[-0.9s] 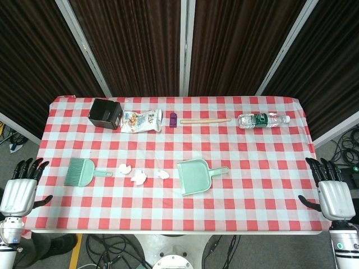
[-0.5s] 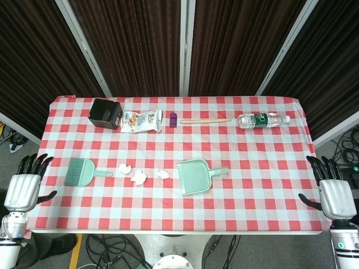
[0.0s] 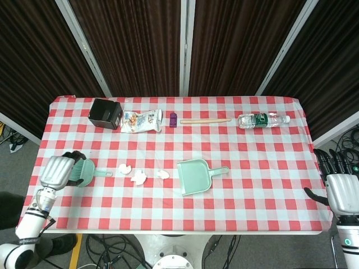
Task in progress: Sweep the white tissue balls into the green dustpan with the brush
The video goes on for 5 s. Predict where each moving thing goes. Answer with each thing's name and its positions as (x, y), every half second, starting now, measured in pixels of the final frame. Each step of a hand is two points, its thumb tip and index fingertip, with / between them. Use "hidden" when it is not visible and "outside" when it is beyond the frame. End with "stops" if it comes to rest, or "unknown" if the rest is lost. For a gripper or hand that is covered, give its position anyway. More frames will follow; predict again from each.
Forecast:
green hand brush: (86, 173) (86, 173) (86, 173) (86, 173) (91, 172) (95, 173) (99, 176) (101, 177) (102, 178) (103, 177) (110, 175)
green dustpan: (199, 177) (199, 177) (199, 177) (199, 177) (199, 177) (199, 177) (199, 177) (200, 176) (199, 177) (198, 174) (193, 172)
left robot hand: (83, 180)/(86, 158) (98, 180)/(103, 161) (100, 180)/(107, 164) (100, 179)/(106, 166) (103, 176)/(107, 163) (106, 174)/(107, 164) (111, 177)/(112, 167) (113, 178)/(114, 168) (113, 179)/(114, 169) (113, 177)/(114, 167) (121, 173)/(121, 164)
right robot hand: (305, 188)/(314, 150) (304, 189)/(313, 151) (303, 190)/(312, 152) (303, 191)/(312, 153) (286, 192)/(286, 156) (245, 181)/(239, 160) (224, 177)/(218, 163) (219, 176)/(213, 164) (219, 177)/(213, 165) (216, 175)/(210, 164) (212, 173)/(205, 161)

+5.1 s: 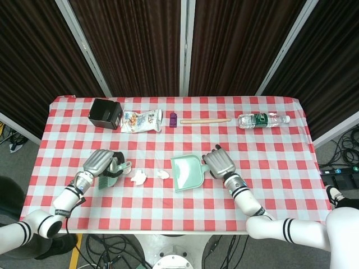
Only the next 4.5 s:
green hand brush: (112, 174) (135, 171) (156, 171) (159, 168) (151, 172) (161, 173) (171, 170) (160, 168) (132, 166) (121, 164)
green dustpan: (192, 172) (189, 173) (185, 172) (184, 173) stops
white tissue ball: (125, 169) hidden hidden hidden (165, 171) (170, 172) (176, 172) (178, 169) (177, 166) (177, 166)
white tissue ball: (139, 178) (141, 178) (156, 183) (159, 185) (161, 185) (167, 184) (175, 183) (178, 181) stops
white tissue ball: (163, 175) (163, 175) (165, 176) (171, 177) (171, 179) (175, 178) (181, 176) (183, 174) stops
left robot hand: (122, 172)/(122, 163) (144, 169)/(144, 160) (164, 167)/(163, 158) (165, 164)/(164, 154) (156, 169)/(154, 159) (166, 170)/(164, 161) (177, 168)/(175, 158) (166, 165)/(164, 156) (140, 166)/(140, 157) (128, 168)/(132, 158)
right robot hand: (211, 173)/(204, 161) (206, 173)/(200, 161) (203, 173)/(197, 161) (202, 174)/(196, 163) (201, 175)/(195, 164) (199, 176)/(193, 165) (197, 176)/(193, 165) (199, 177)/(194, 163) (208, 175)/(199, 153) (222, 169)/(213, 143)

